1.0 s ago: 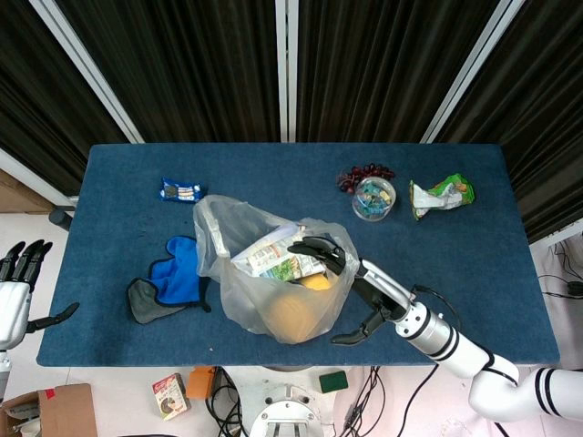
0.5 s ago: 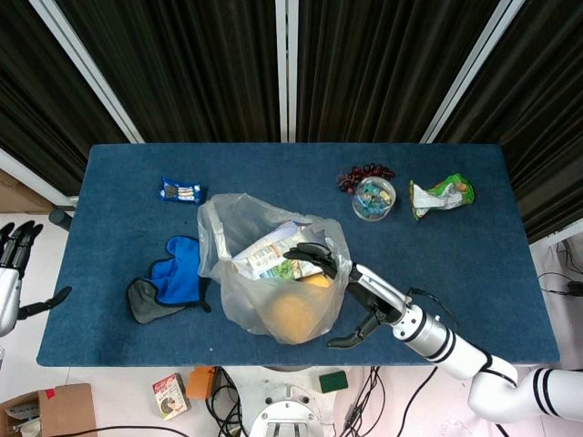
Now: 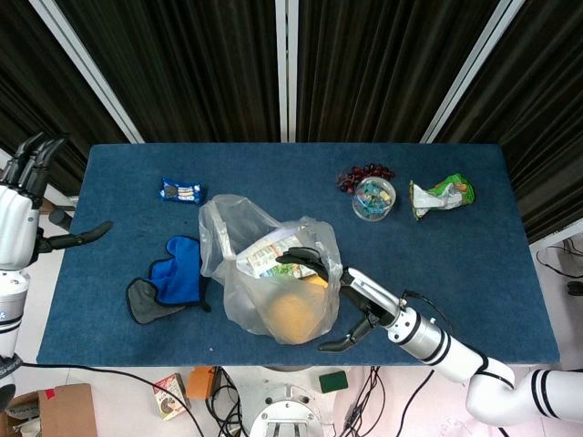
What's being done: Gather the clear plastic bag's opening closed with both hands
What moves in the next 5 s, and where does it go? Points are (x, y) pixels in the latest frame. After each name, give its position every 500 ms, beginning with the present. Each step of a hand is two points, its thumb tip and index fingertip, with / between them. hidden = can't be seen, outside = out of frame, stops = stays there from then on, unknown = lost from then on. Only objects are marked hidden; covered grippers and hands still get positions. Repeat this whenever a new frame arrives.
left robot hand: (112, 224)/(67, 139) (182, 239)/(161, 141) (209, 232)/(199, 140) (243, 226)/(239, 137) (257, 215)/(247, 123) (251, 215)/(241, 120) (255, 217)/(251, 120) (259, 219)/(259, 126) (265, 214)/(268, 119) (270, 209)/(273, 116) (258, 202)/(260, 116)
right robot hand: (320, 348)/(277, 259) (312, 345)/(269, 258) (312, 338)/(272, 252) (311, 334)/(271, 249) (312, 331)/(272, 246) (292, 325)/(256, 239) (265, 330)/(230, 243) (250, 326)/(215, 243) (235, 330)/(198, 259) (231, 339)/(194, 285) (239, 340)/(205, 300)

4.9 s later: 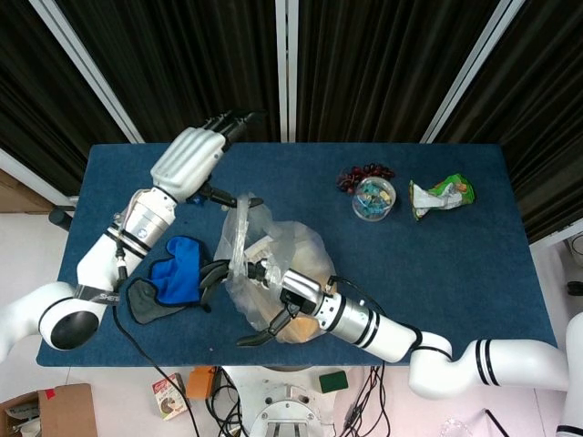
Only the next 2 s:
left robot hand: (262, 201)/(264, 114) (241, 206)/(241, 124) (225, 208)/(224, 136) (194, 208)/(196, 139) (111, 194)/(97, 128)
right robot hand: (238, 342)/(202, 301) (245, 330)/(217, 297) (249, 300)/(225, 269) (246, 283)/(224, 248) (245, 278)/(222, 239)

